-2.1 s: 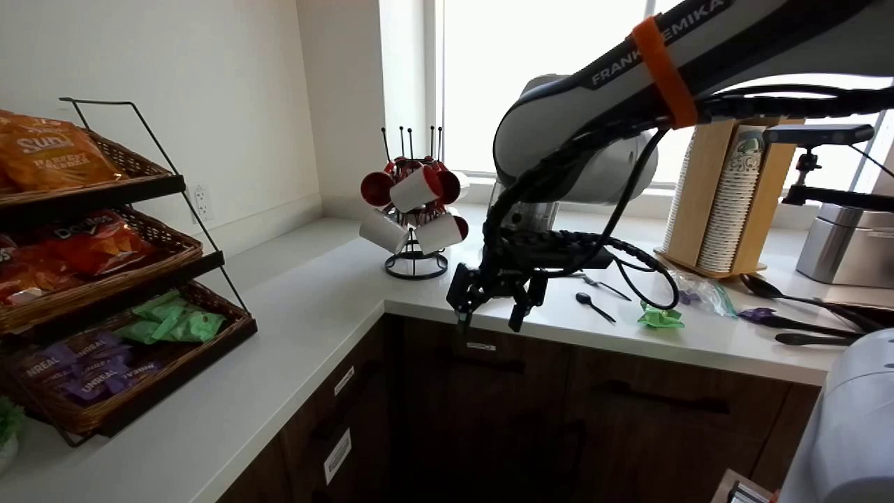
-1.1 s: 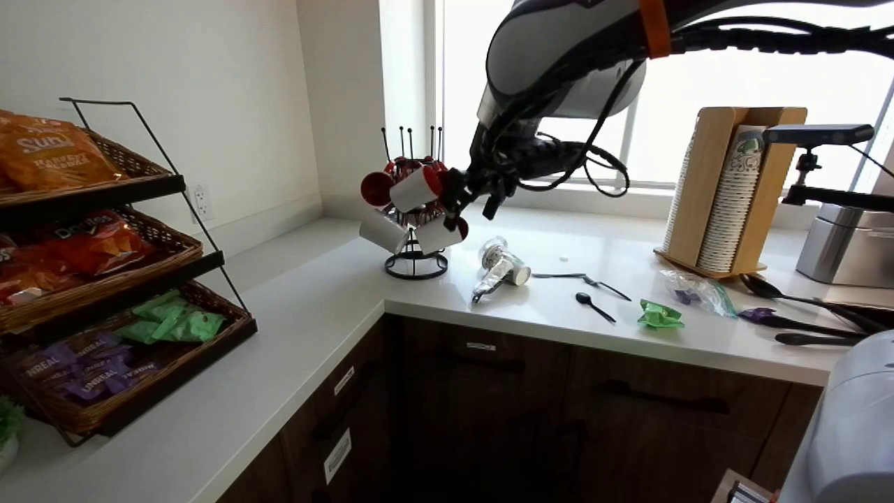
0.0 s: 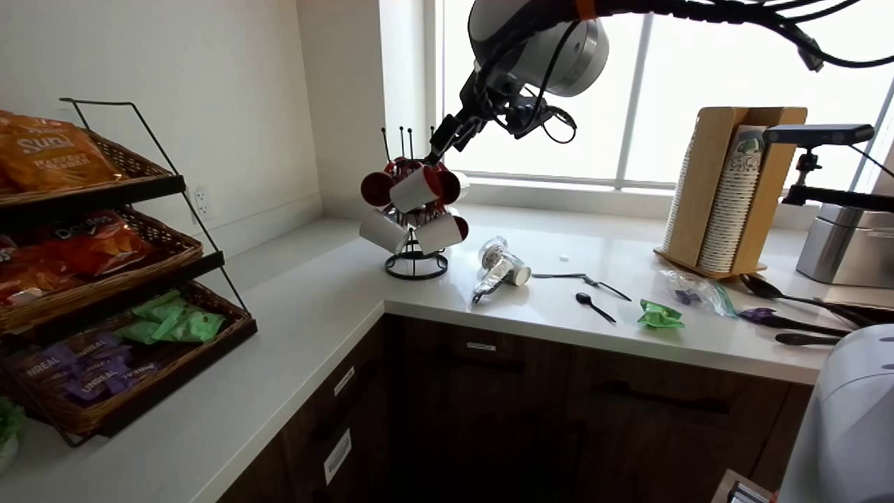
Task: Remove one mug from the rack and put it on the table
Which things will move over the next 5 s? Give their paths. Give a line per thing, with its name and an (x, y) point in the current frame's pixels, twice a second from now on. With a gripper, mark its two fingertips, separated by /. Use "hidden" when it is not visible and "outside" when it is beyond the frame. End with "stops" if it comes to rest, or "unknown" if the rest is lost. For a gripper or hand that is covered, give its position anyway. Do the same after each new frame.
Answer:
gripper: (456, 150)/(433, 163) (449, 145)/(428, 162) (443, 157)/(421, 172) (440, 156)/(418, 168) (440, 168)/(420, 179) (434, 177)/(414, 188) (429, 176)/(410, 186) (425, 179)/(411, 187) (421, 184)/(411, 188) stops

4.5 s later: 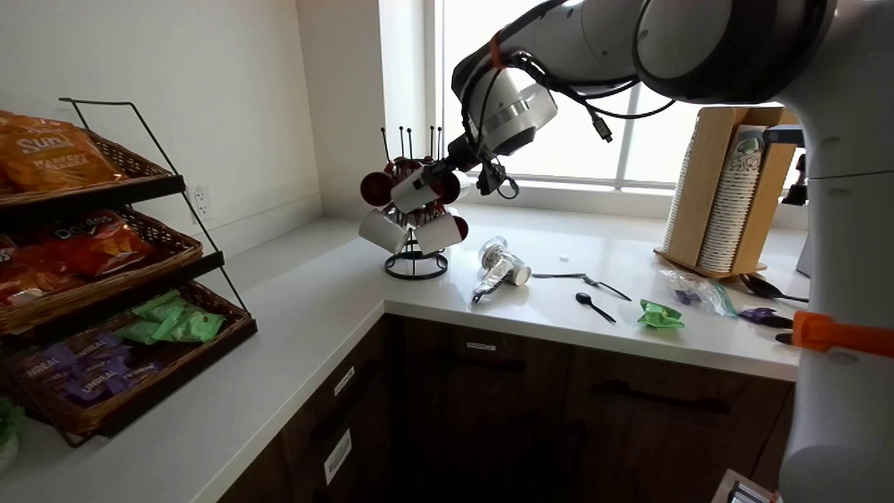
white mug with red interior: (415, 187) (416, 189) (416, 189) (415, 177) (413, 169) (413, 166) (413, 163) (413, 162) (416, 165) (415, 167) (412, 171)
gripper: (418, 187)/(415, 188) (419, 187)/(416, 188) (418, 187)/(416, 188) (416, 178)/(414, 179) (414, 168)/(412, 169) (412, 163)/(410, 163) (412, 149)/(409, 149) (412, 147)/(409, 146) (413, 151)/(410, 150) (413, 155)/(410, 154) (413, 161)/(410, 161)

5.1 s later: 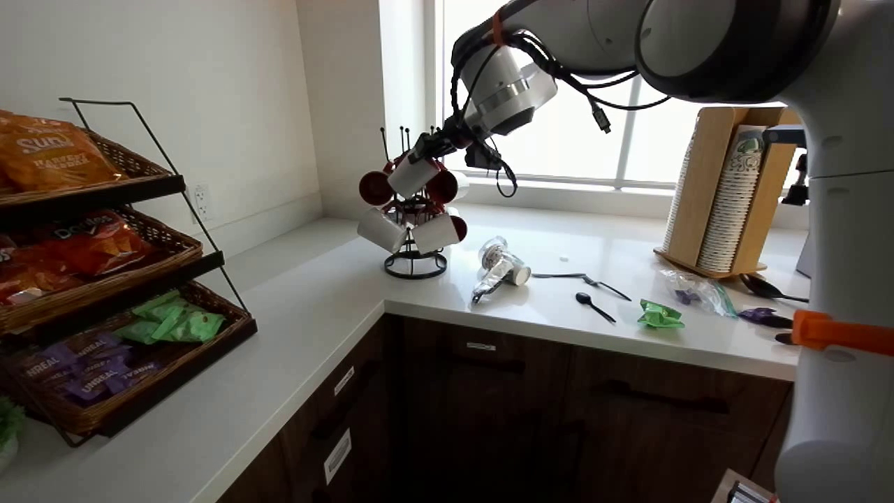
gripper: (413, 163)/(410, 162) (413, 167)/(410, 167) (413, 167)/(410, 167) (413, 168)/(410, 168) (413, 175)/(410, 175) (420, 185)/(412, 184) (430, 193)/(413, 193) (424, 189)/(411, 189) (411, 188)/(409, 188) (412, 187)/(409, 187) (412, 170)/(410, 170)

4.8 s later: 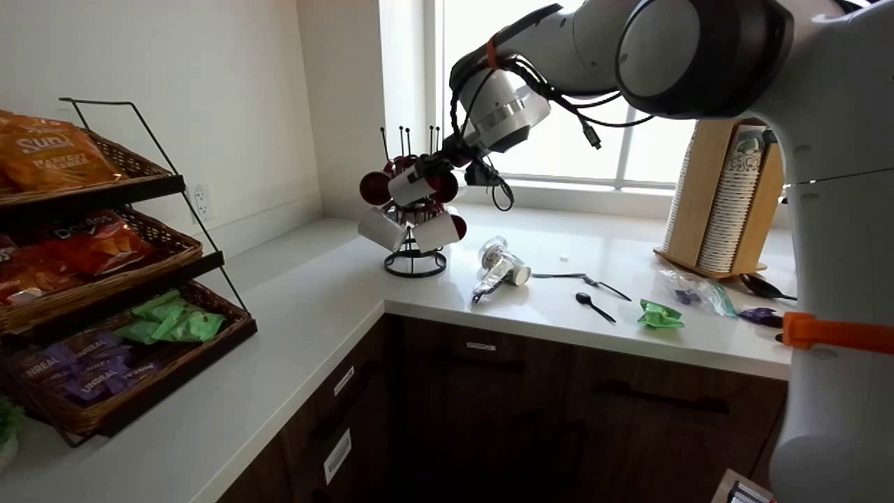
white mug with red interior: (412, 182) (409, 163) (411, 155) (405, 153) (403, 149) (400, 141) (397, 134) (430, 143) (482, 167) (526, 201) (562, 233)
gripper: (412, 182)/(409, 182) (411, 158)/(409, 157) (411, 149)/(409, 147) (407, 147)/(405, 145) (407, 145)/(405, 143) (401, 136)/(399, 134) (397, 127)/(395, 125) (424, 139)/(422, 138) (492, 162)/(490, 163) (548, 211)/(547, 212) (559, 229)/(557, 231)

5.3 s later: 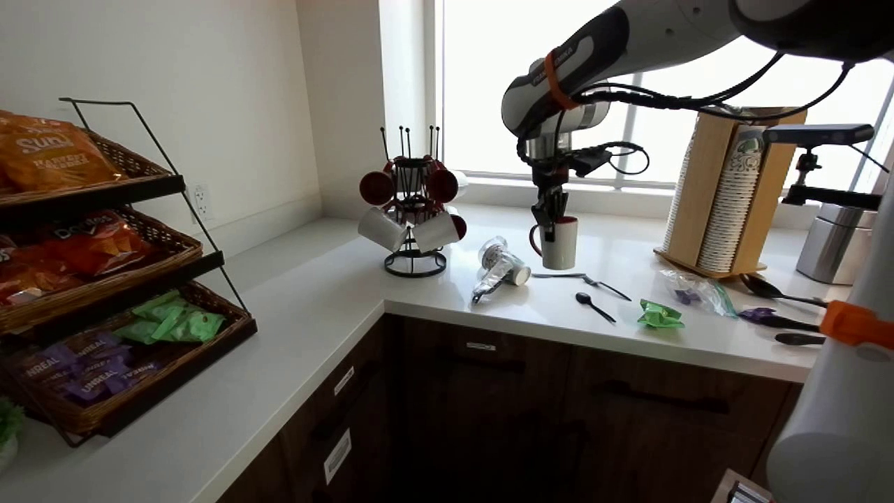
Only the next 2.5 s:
white mug with red interior: (557, 243) (550, 268) (560, 264) (557, 268) stops
gripper: (553, 240)/(551, 242) (546, 264)/(544, 265) (554, 261)/(552, 262) (550, 267)/(548, 268) (549, 267)/(545, 269) (558, 258)/(541, 266)

